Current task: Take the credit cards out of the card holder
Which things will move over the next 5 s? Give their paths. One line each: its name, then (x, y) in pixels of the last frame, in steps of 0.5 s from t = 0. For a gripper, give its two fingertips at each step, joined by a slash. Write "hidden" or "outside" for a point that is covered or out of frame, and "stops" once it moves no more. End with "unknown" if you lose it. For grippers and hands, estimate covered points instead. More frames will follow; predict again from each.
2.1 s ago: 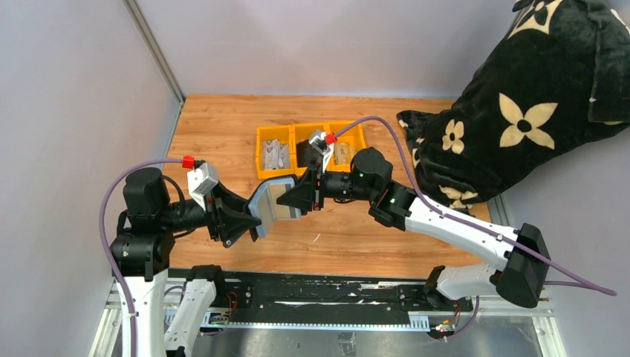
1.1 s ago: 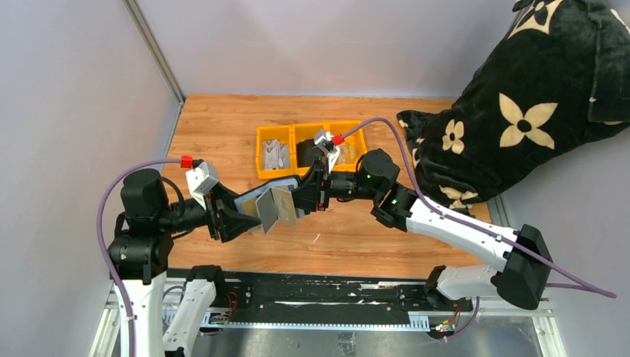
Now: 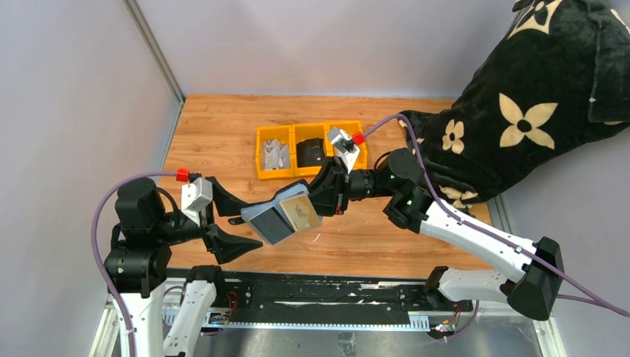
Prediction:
grey card holder: (281, 212) (274, 210) (272, 206) (266, 200) (244, 186) (243, 195) (244, 199) (244, 205) (250, 211) (255, 206) (261, 207)
black credit card: (272, 225) (264, 222) (261, 218) (258, 211) hidden hidden hidden hidden hidden (244, 208) (249, 208)
gold credit card: (300, 212) (293, 209) (287, 207) (279, 197) hidden hidden hidden hidden (264, 213) (270, 210) (277, 212)
robot's left gripper: (258, 209)/(262, 241) (260, 205)/(263, 237) (261, 214)/(262, 220) (255, 204)/(257, 208) (227, 189)/(231, 193) (220, 197)/(224, 201) (226, 202)/(229, 206) (231, 206)/(235, 211) (237, 202)/(249, 222) (244, 205)/(252, 220) (254, 212)/(256, 218)
robot's right gripper: (291, 208)/(290, 204) (283, 205)/(282, 202) (279, 203)/(278, 200) (292, 189)/(287, 175) (284, 183)/(289, 167) (267, 197)/(276, 174) (239, 203)/(249, 175) (248, 208)/(252, 188) (256, 209)/(256, 206) (264, 203)/(264, 200) (270, 206)/(270, 203)

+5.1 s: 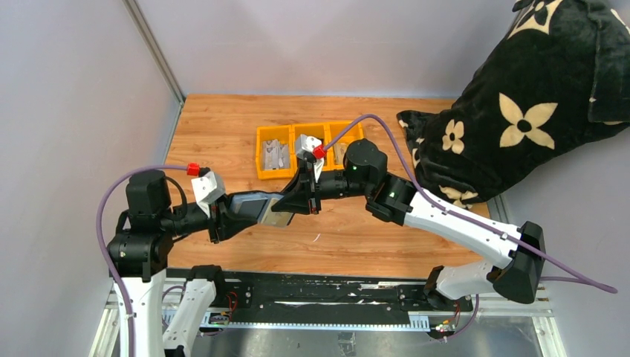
robot's left gripper: (254, 211)/(258, 220) (260, 213)/(261, 219) (260, 206)/(261, 210) (257, 201)/(259, 204) (258, 201)/(260, 205) (256, 200)/(258, 204) (260, 205)/(262, 213) stops
robot's right gripper: (271, 207)/(271, 204) (275, 211)/(275, 209) (283, 197)/(283, 184) (268, 193)/(269, 187) (264, 197)/(265, 192) (257, 193)/(257, 192) (258, 194)/(258, 194) (267, 202)/(266, 200) (262, 201)/(262, 201) (268, 203)/(268, 203) (278, 206)/(278, 206)

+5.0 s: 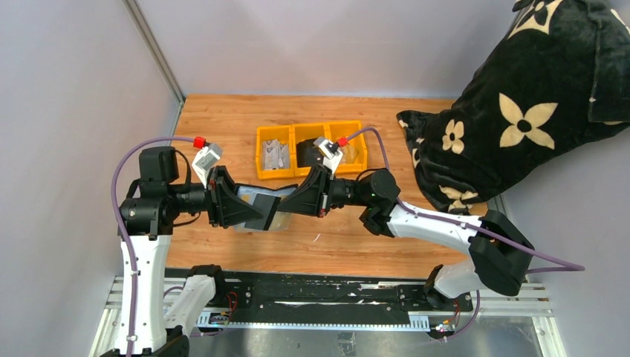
grey card holder: (263, 207) (262, 204) (262, 203) (258, 195) stops
black credit card: (261, 212) (262, 209) (276, 202) (314, 160) (310, 154) stops
gold credit card: (281, 216) (280, 214) (280, 211) (273, 197) (274, 199) stops
robot's left gripper: (263, 210)/(263, 214) (263, 207)/(263, 211) (262, 203)/(262, 206) (256, 195)/(258, 198) (255, 197)/(257, 201) (255, 199)/(257, 203) (255, 197)/(257, 201) (255, 190)/(256, 194) (254, 193)/(255, 198) (254, 193)/(255, 198) (251, 190)/(259, 213)
robot's right gripper: (277, 206)/(277, 206) (273, 209)/(271, 206) (285, 204)/(285, 204) (323, 159)/(323, 159) (313, 153)/(313, 153) (306, 145)/(306, 145) (298, 136)/(315, 133) (286, 188)/(285, 176) (284, 211)/(278, 194) (287, 222)/(280, 206) (282, 205)/(282, 205)

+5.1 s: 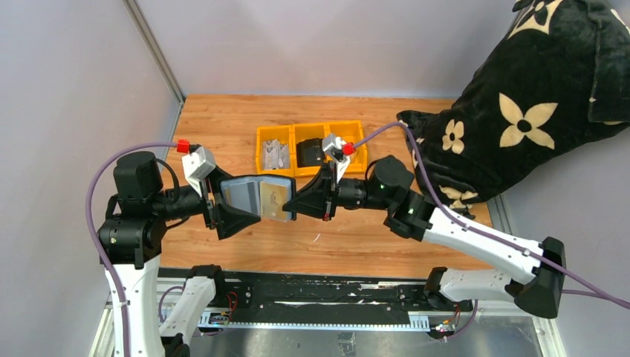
grey card holder: (258, 197) (272, 222) (259, 227) (252, 215) (247, 210) (258, 215) (272, 224) (275, 230) (274, 216) (279, 207) (291, 221)
gold credit card: (275, 201) (279, 223) (266, 225) (262, 213) (257, 208) (262, 212) (271, 219) (271, 225) (270, 211) (275, 202) (285, 219)
robot's left gripper: (250, 188)/(260, 216) (251, 191)/(261, 222) (258, 206)/(262, 223) (260, 209)/(260, 211) (256, 198)/(257, 200) (256, 202)/(261, 220) (261, 208)/(264, 227) (269, 217)/(269, 222) (269, 208)/(269, 209) (267, 198)/(273, 221) (278, 221)/(279, 240)
robot's right gripper: (283, 204)/(283, 204) (287, 222)/(287, 222) (272, 224)/(272, 224) (280, 232)/(278, 213) (262, 206)/(261, 203) (268, 208)/(268, 206) (281, 222)/(281, 219) (274, 224)/(274, 221) (276, 214)/(276, 211) (275, 201)/(276, 198) (287, 220)/(287, 217)

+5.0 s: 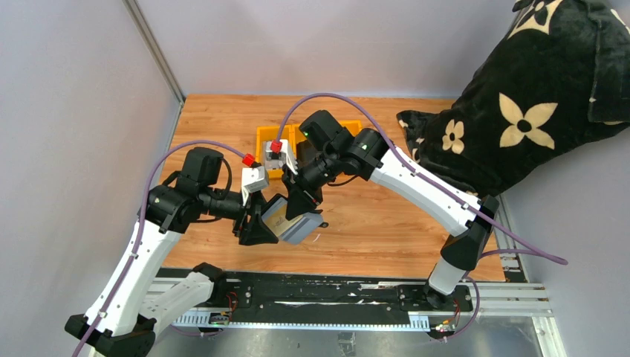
grey card holder: (290, 220) (294, 226) (293, 225) (292, 215) (287, 200) (285, 197) (285, 197) (285, 198) (285, 200) (284, 204) (285, 206)
gold credit card: (285, 218) (285, 225) (283, 222) (282, 214) (281, 201) (279, 198) (279, 198) (278, 199) (277, 201) (278, 204) (282, 208)
robot's left gripper: (278, 219)/(279, 240) (279, 229)/(279, 231) (287, 222)/(287, 228) (288, 213)/(289, 216) (289, 201)/(290, 203) (287, 199)/(288, 202) (287, 199)/(288, 201) (286, 200)/(287, 203) (284, 198)/(285, 204) (286, 206)/(286, 213) (288, 210)/(288, 212)
robot's right gripper: (286, 218)/(287, 215) (286, 224)/(286, 221) (280, 222)/(279, 219) (285, 208)/(289, 194) (290, 197)/(294, 191) (289, 198)/(292, 193) (290, 197)/(292, 193) (293, 199)/(295, 196) (284, 195)/(285, 194) (288, 199)/(288, 199) (296, 204)/(296, 204)

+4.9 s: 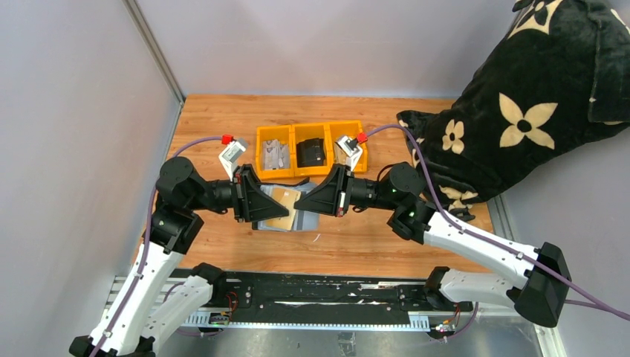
grey card holder: (285, 206) (283, 207) (279, 206) (279, 208) (280, 211) (280, 213) (283, 210) (284, 208) (281, 205) (274, 203) (273, 212)
gold credit card: (282, 208) (282, 209) (281, 209) (281, 212) (282, 214) (283, 217) (287, 215) (293, 212) (318, 200) (353, 145) (344, 140)
robot's left gripper: (288, 209)/(287, 212) (287, 210)/(286, 213) (286, 208)/(286, 211) (287, 208)/(287, 210) (286, 208)/(286, 215) (286, 211)/(285, 217) (286, 211)/(285, 213) (286, 206)/(286, 208) (285, 204)/(285, 205) (272, 205)/(273, 207) (264, 212)/(265, 215)
robot's right gripper: (295, 203)/(295, 203) (299, 204)/(299, 202) (297, 205)/(296, 203) (294, 206)/(293, 204) (287, 204)/(287, 204) (296, 210)/(296, 210) (300, 212)/(299, 210) (296, 211)/(296, 211) (323, 199)/(323, 199) (356, 143)/(356, 143) (346, 131)/(346, 131)

